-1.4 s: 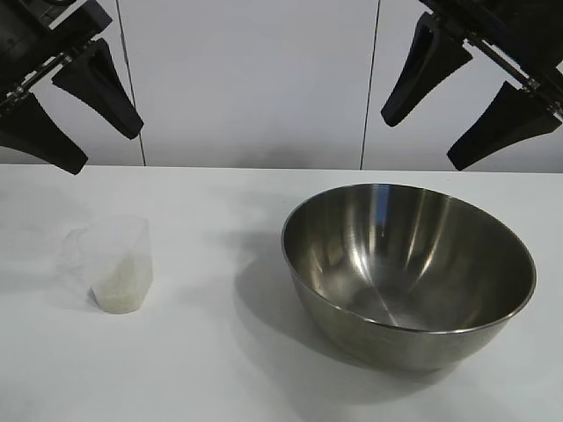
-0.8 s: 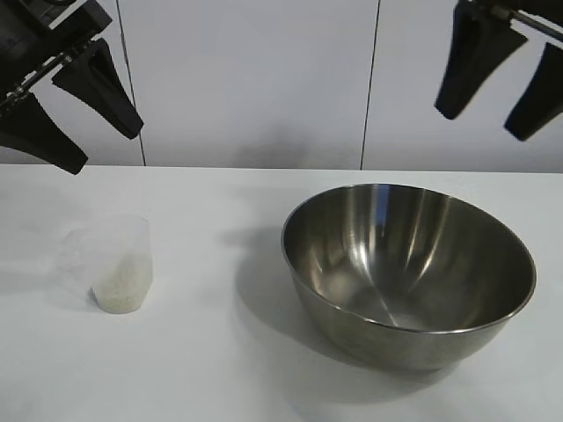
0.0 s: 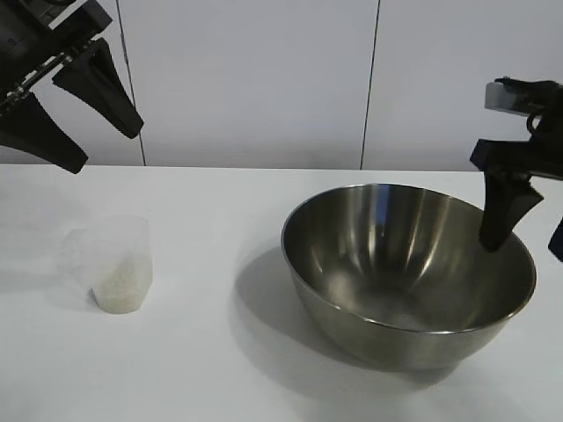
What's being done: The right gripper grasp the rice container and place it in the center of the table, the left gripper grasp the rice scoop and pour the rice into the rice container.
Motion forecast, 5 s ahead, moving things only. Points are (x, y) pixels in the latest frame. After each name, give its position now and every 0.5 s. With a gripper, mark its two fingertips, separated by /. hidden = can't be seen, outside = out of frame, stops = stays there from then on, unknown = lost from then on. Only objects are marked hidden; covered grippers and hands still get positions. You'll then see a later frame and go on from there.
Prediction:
stainless steel bowl: (408, 275) (374, 257) (339, 239) (284, 240) (285, 259) (287, 265) stops
right gripper: (488, 246)/(558, 256) (459, 245)/(505, 253) (429, 244)/(453, 250) (380, 247)/(394, 250) (373, 252)/(394, 256) (376, 175)/(427, 186) outside outside outside outside outside

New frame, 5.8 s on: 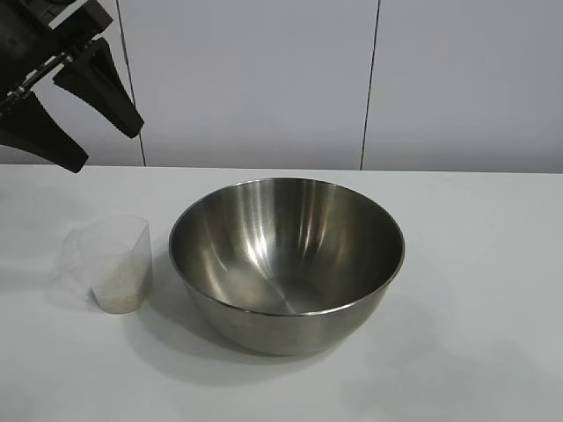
left gripper: (82, 165)/(138, 130) (73, 104)/(125, 79) (43, 51)/(94, 41) outside outside (20, 258)/(15, 243) (65, 307)/(42, 292) (64, 288)/(61, 279) (74, 272)/(71, 263) (81, 271)/(78, 262) (80, 256)/(77, 248)

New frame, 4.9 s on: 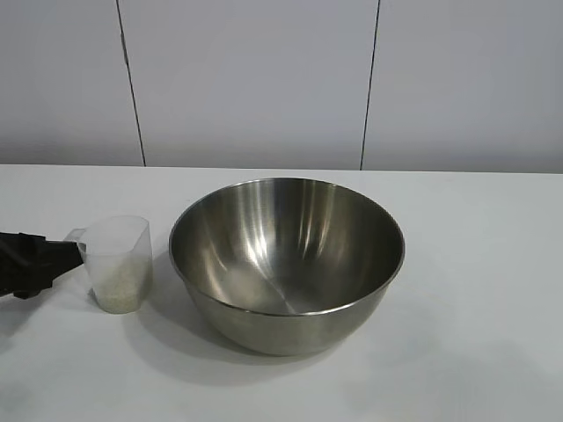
clear plastic measuring cup: (114, 263) (105, 266) (101, 256) (123, 142) (211, 143) (233, 144) (221, 146) (216, 141) (211, 97) (131, 109) (63, 159)
left gripper: (82, 256)/(79, 248) (71, 259)/(68, 249) (65, 244)/(63, 234) (84, 120)/(82, 110) (183, 102)/(181, 93) (215, 94)/(213, 86) (223, 88)/(219, 81) (238, 90)/(232, 83) (191, 52)/(188, 45) (96, 79)/(93, 72) (21, 146)/(17, 137)

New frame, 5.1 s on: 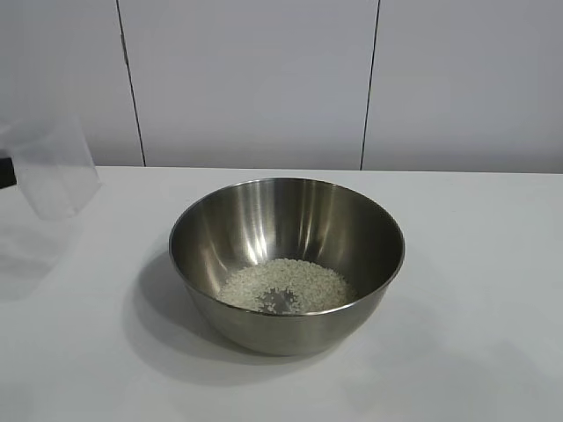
clear plastic measuring cup: (52, 167) (71, 265) (77, 277) stops
left gripper: (9, 156)/(5, 148) (33, 252)/(29, 244) (38, 262)/(33, 253) outside outside outside outside outside outside outside outside

